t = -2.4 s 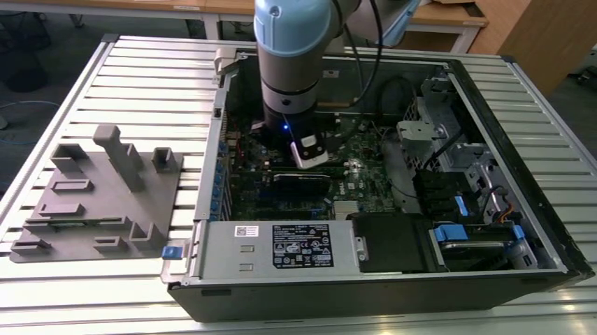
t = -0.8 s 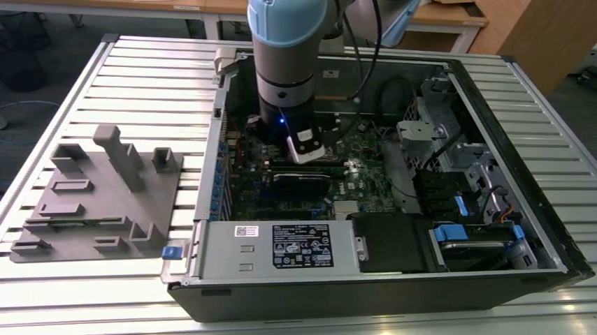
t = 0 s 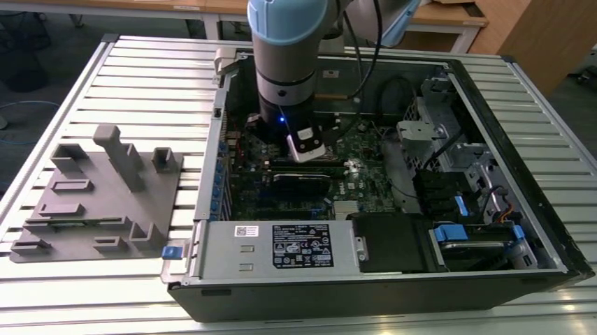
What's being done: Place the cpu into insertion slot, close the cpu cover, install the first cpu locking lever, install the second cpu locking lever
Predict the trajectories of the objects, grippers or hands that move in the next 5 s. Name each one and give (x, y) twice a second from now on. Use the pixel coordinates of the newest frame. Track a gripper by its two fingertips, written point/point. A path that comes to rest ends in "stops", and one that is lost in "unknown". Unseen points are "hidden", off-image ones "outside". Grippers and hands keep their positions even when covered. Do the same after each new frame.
gripper: (287, 158)/(287, 158) (287, 158)/(287, 157) (287, 154)/(287, 154) (287, 152)/(287, 152) (287, 146)/(287, 146) (288, 143)/(288, 143) (294, 143)/(294, 143) (296, 142)/(296, 142) (299, 141)/(299, 141) (302, 140)/(302, 140) (306, 139)/(305, 139)

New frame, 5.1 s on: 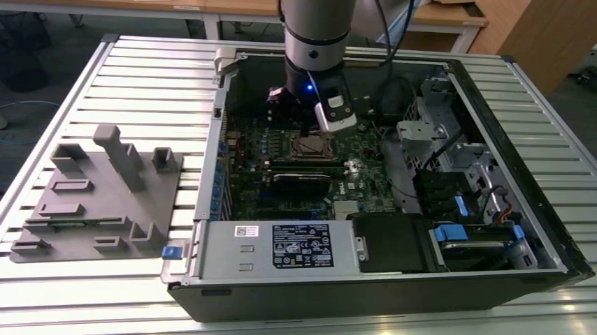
gripper: (307, 139)/(307, 139) (314, 139)/(313, 139) (315, 141)/(315, 141) (315, 147)/(315, 147) (312, 150)/(312, 150) (306, 153)/(306, 153) (300, 156)/(300, 156) (297, 158)/(297, 158) (293, 160)/(293, 160) stops

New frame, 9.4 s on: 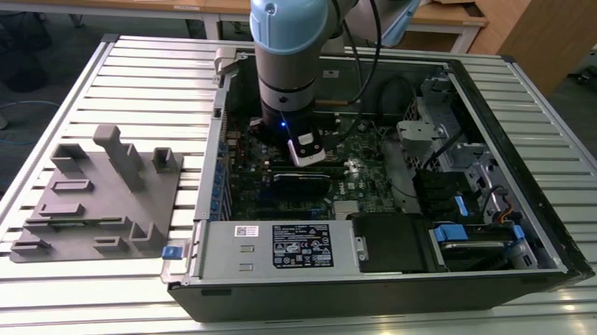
gripper: (289, 160)/(289, 160) (289, 159)/(289, 159) (289, 159)/(289, 159) (289, 159)/(289, 159) (289, 159)/(289, 159) (289, 158)/(289, 158) (289, 159)/(289, 159) (289, 158)/(289, 158) (289, 153)/(289, 153) (290, 149)/(289, 149) (294, 148)/(294, 148)

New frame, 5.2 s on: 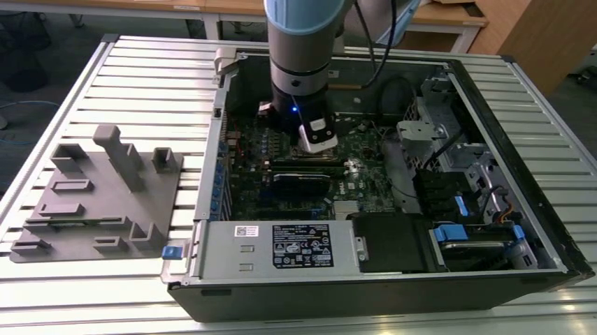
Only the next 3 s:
gripper: (297, 147)/(297, 147) (303, 146)/(303, 146) (306, 144)/(306, 144) (308, 143)/(308, 143) (312, 144)/(312, 144) stops

